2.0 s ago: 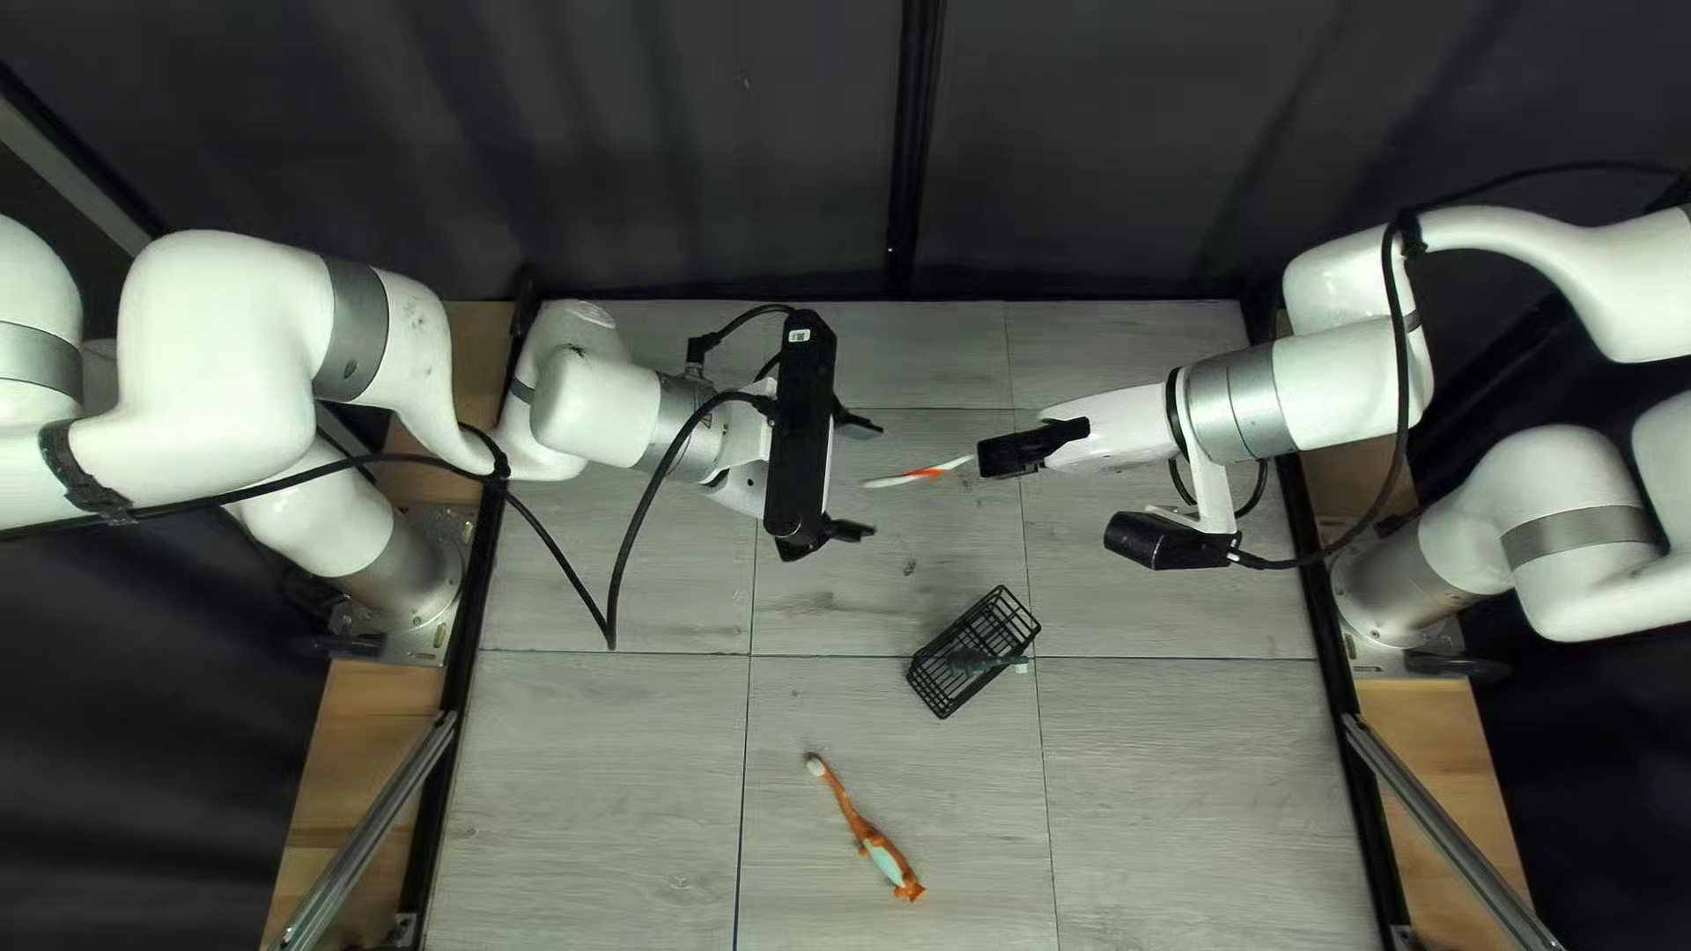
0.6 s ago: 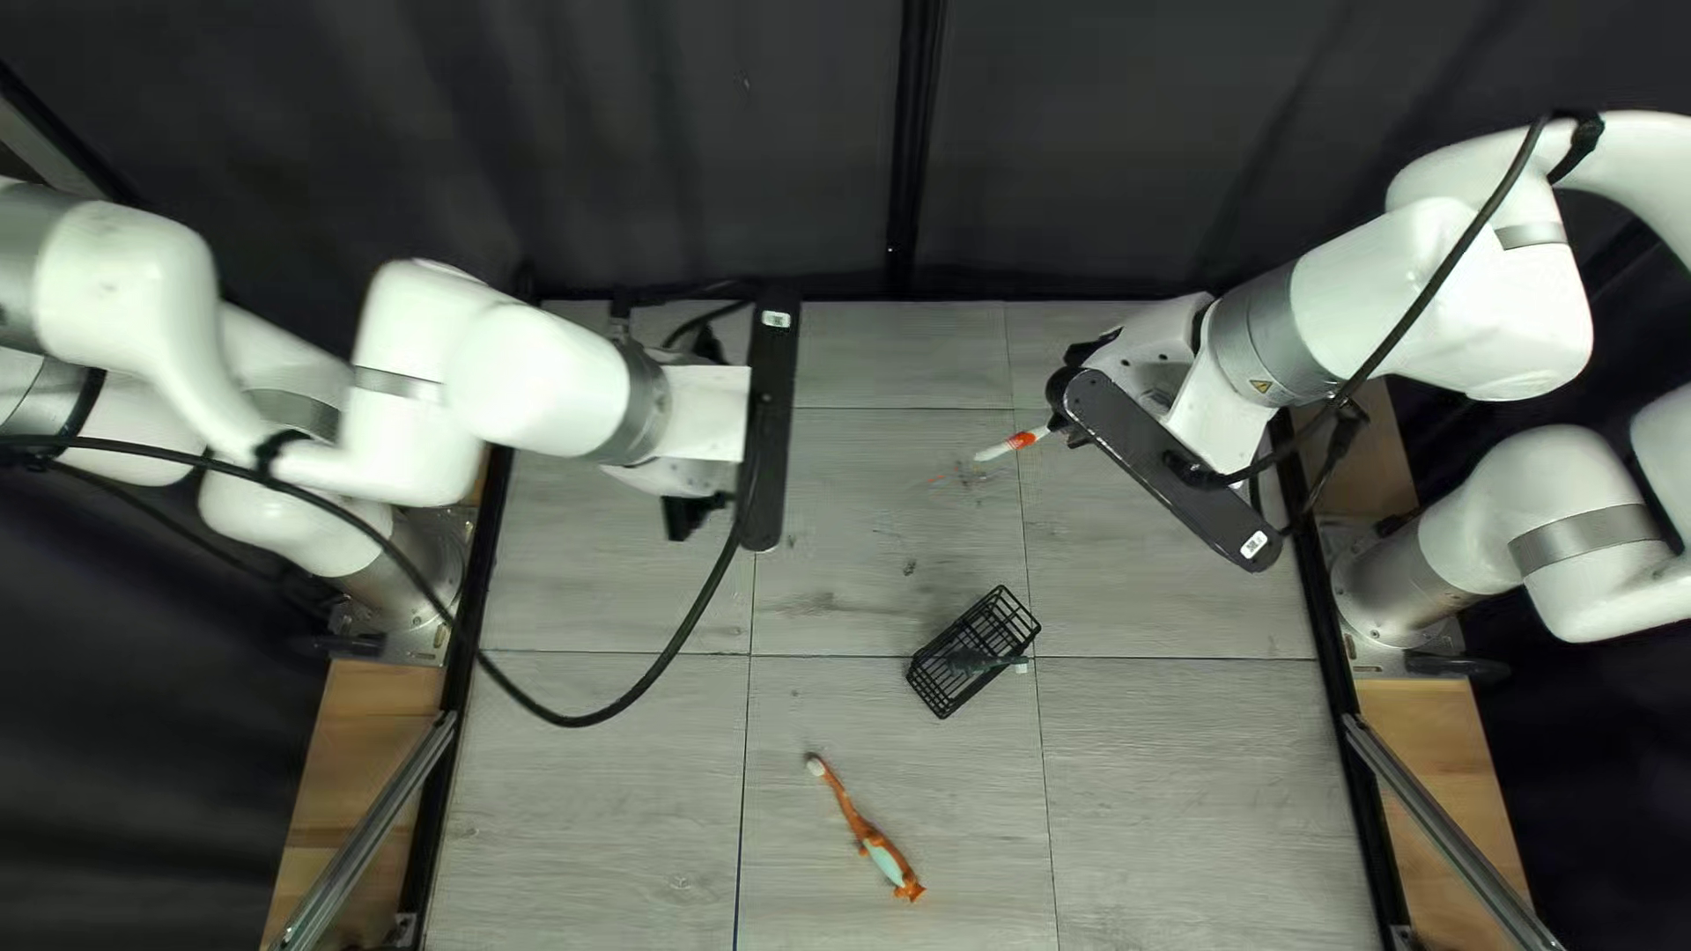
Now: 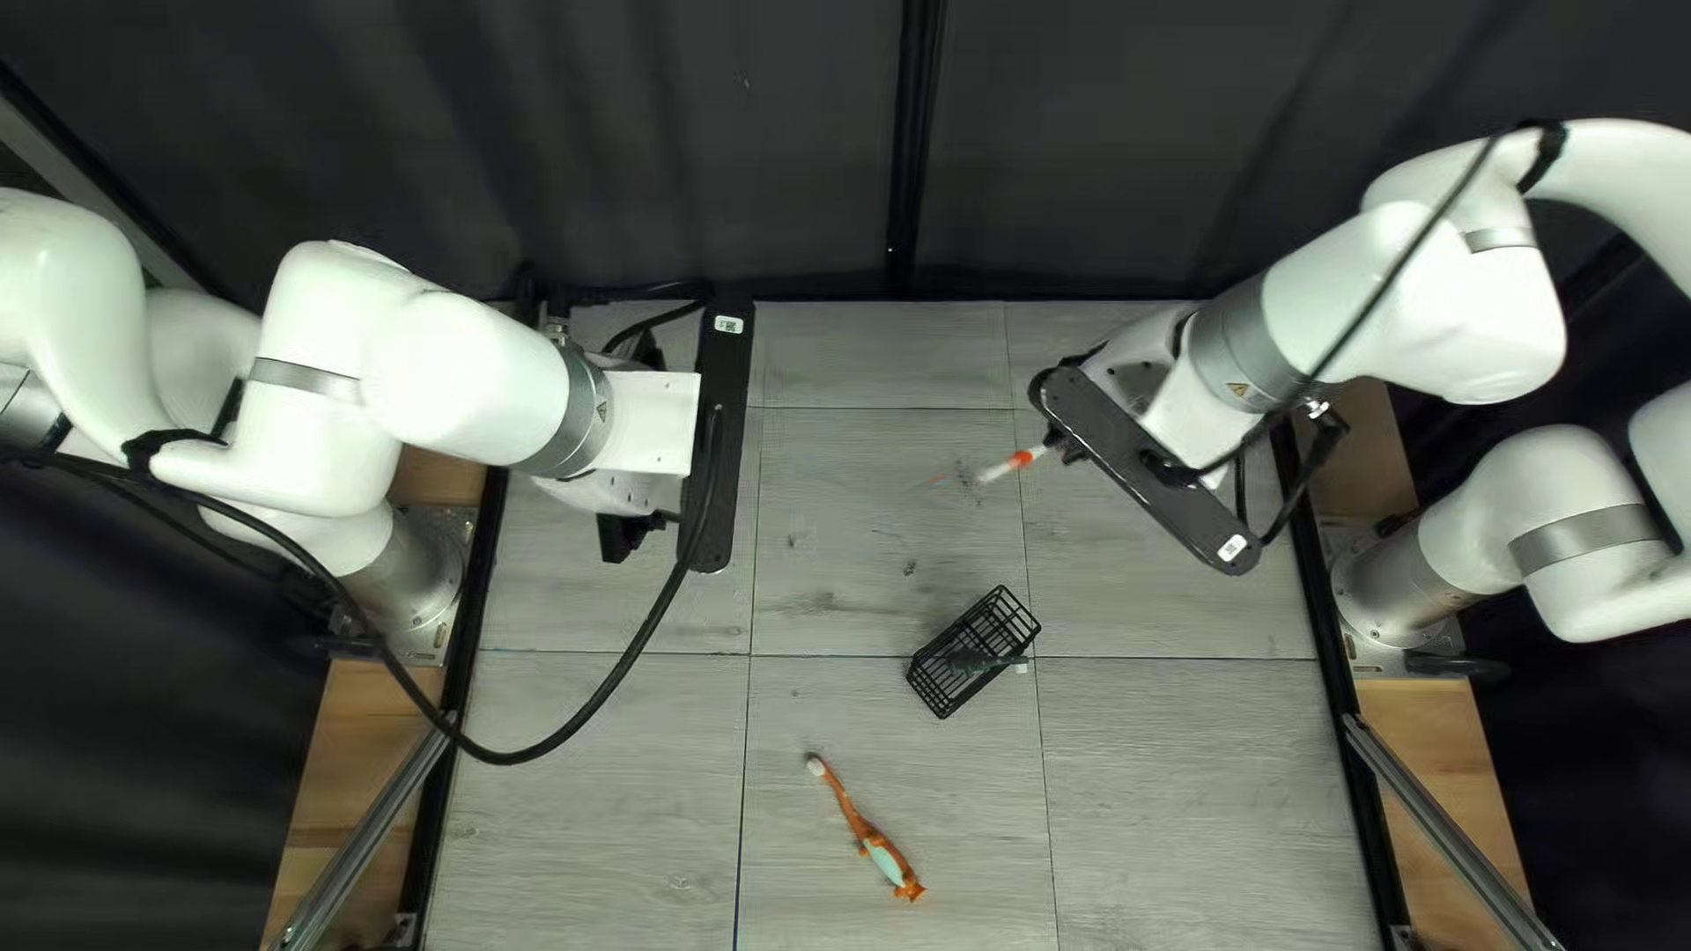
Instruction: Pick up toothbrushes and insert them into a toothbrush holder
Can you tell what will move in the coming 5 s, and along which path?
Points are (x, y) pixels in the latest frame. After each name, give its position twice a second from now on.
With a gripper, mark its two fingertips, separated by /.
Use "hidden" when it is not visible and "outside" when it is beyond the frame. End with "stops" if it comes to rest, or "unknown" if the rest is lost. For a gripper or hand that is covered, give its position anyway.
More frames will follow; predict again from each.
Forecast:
red and white toothbrush: (1025, 457) (1099, 582) (1091, 600) hidden hidden hidden hidden hidden hidden hidden hidden
robot's left gripper: (671, 405)/(660, 515) (639, 401)/(630, 510) (597, 385)/(589, 496) stops
robot's right gripper: (1065, 441)/(1065, 441) (1134, 556)/(1134, 556) (1120, 587)/(1120, 587) (1091, 574)/(1091, 574) (1063, 578)/(1063, 578) (1060, 590)/(1060, 590) (1056, 589)/(1056, 589) (1042, 593)/(1042, 593) (1039, 599)/(1039, 599) stops

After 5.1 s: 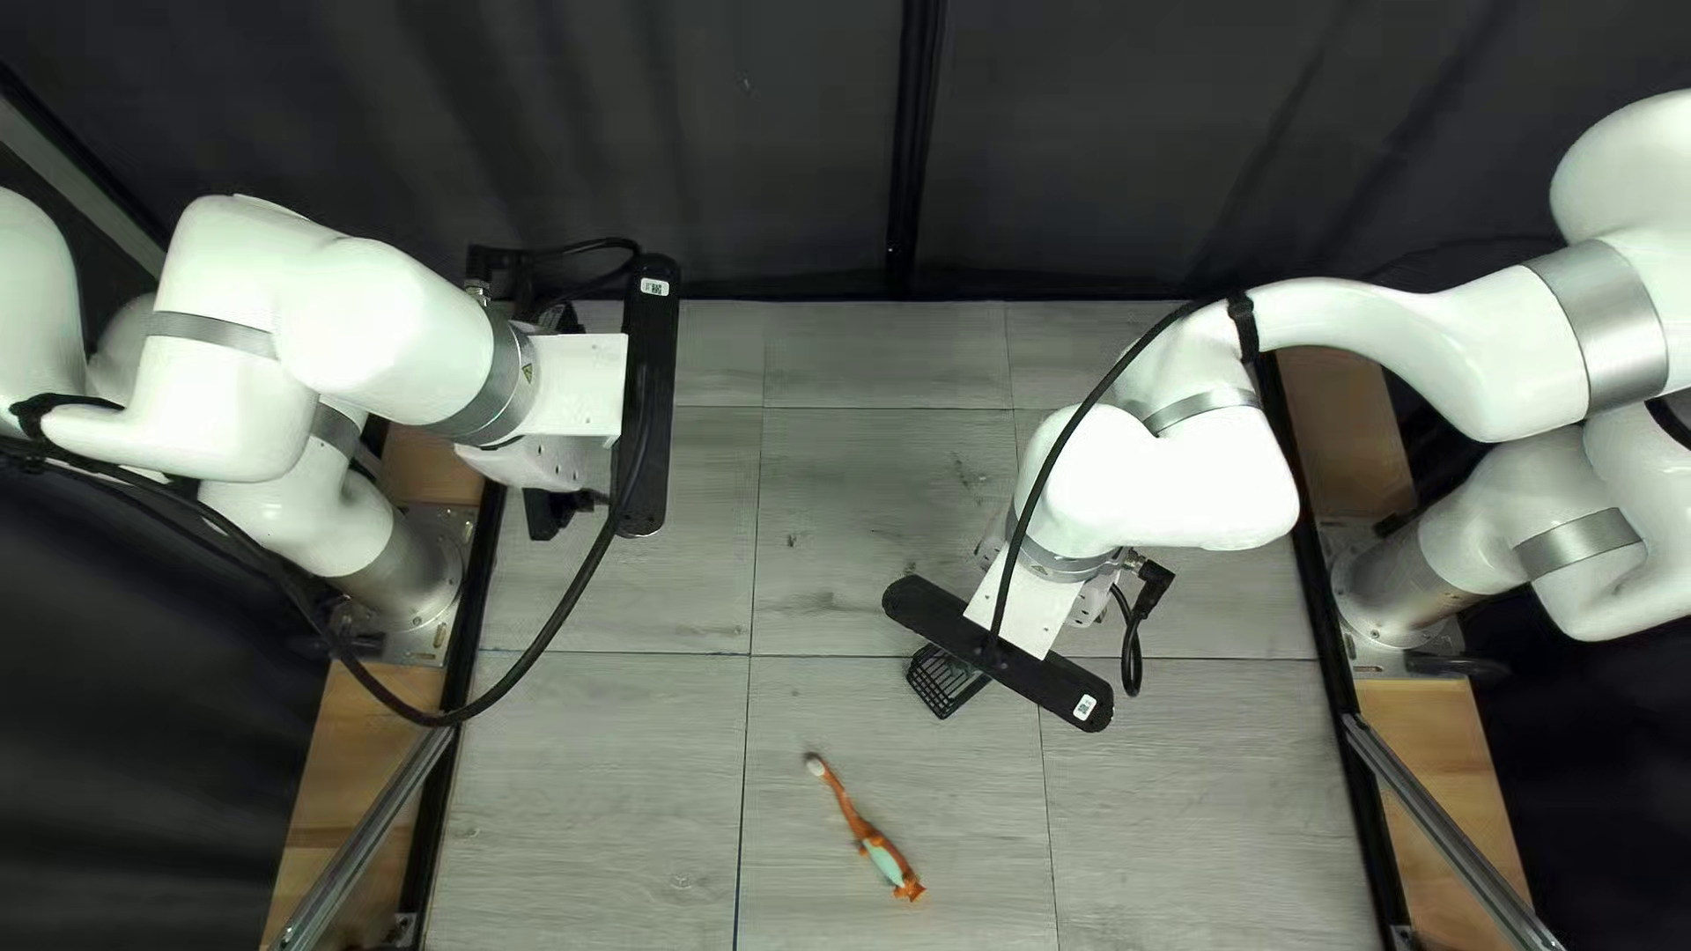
robot's right gripper: (1030, 603)/(1030, 603) (1033, 610)/(1025, 606) (1039, 613)/(1035, 610) (1040, 611)/(1039, 611) (1078, 631)/(1014, 589) (1094, 643)/(1008, 584) (1095, 641)/(1009, 582) (1121, 659)/(1028, 602) (1137, 676)/(1046, 610) (1195, 789)/(1098, 719) (1257, 716)/(1186, 629)

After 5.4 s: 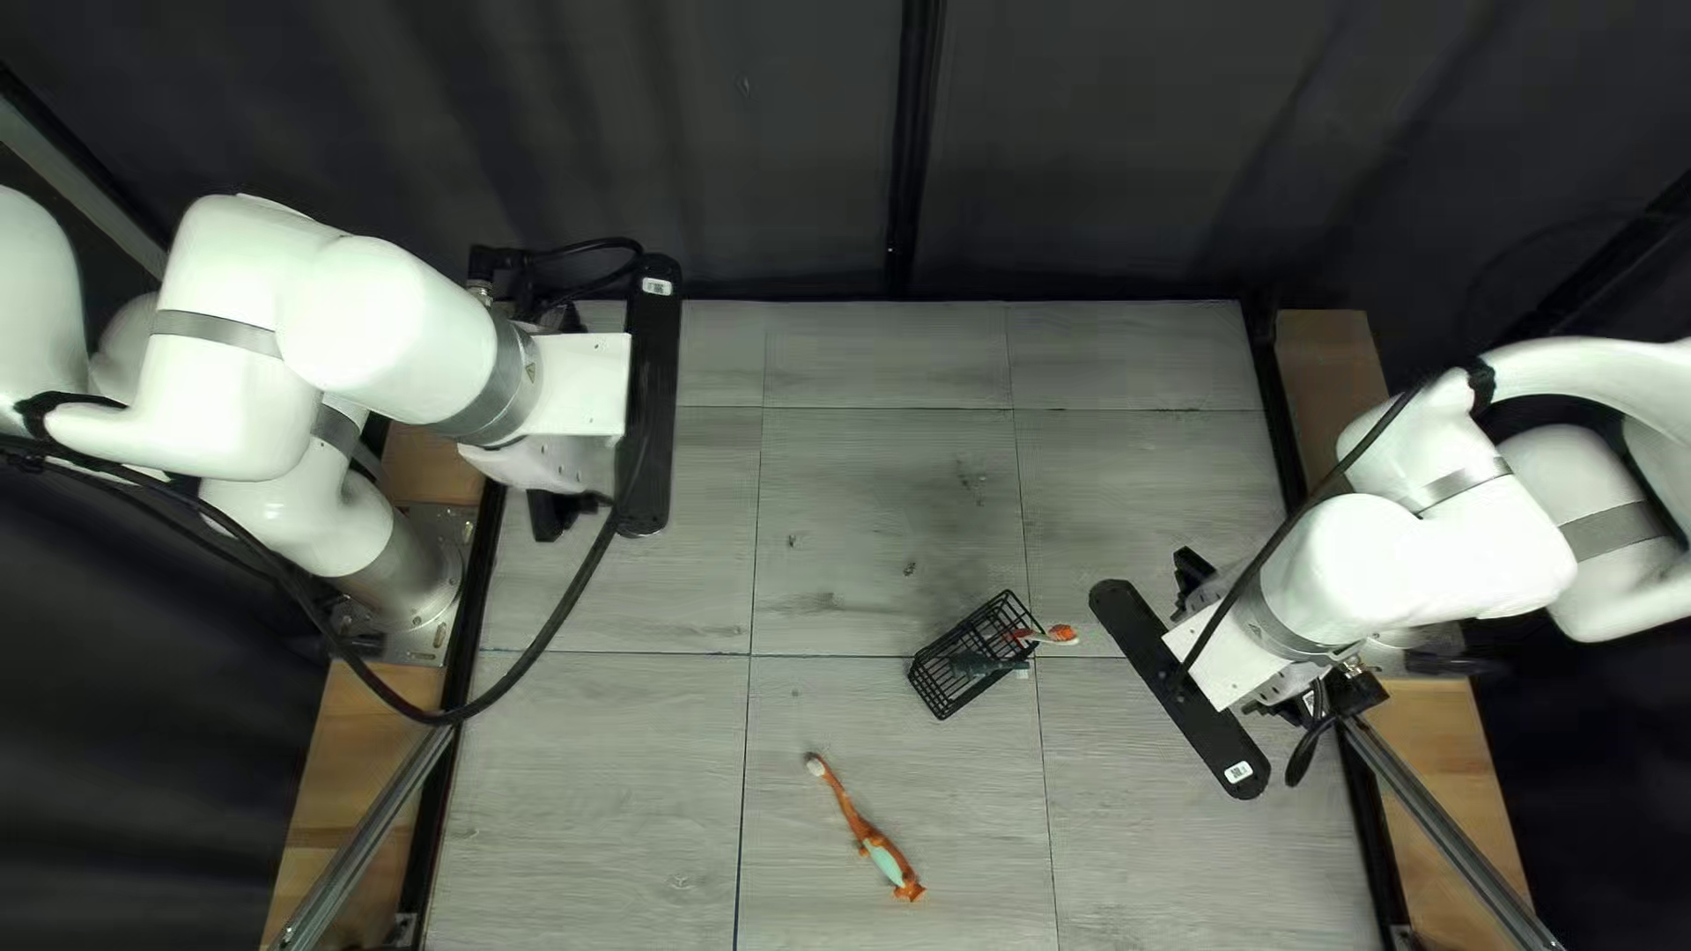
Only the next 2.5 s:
robot's left gripper: (609, 394)/(601, 505) (717, 547)/(685, 661) (849, 717)/(796, 813) (889, 788)/(827, 871) (899, 819)/(838, 902) (932, 831)/(875, 912)

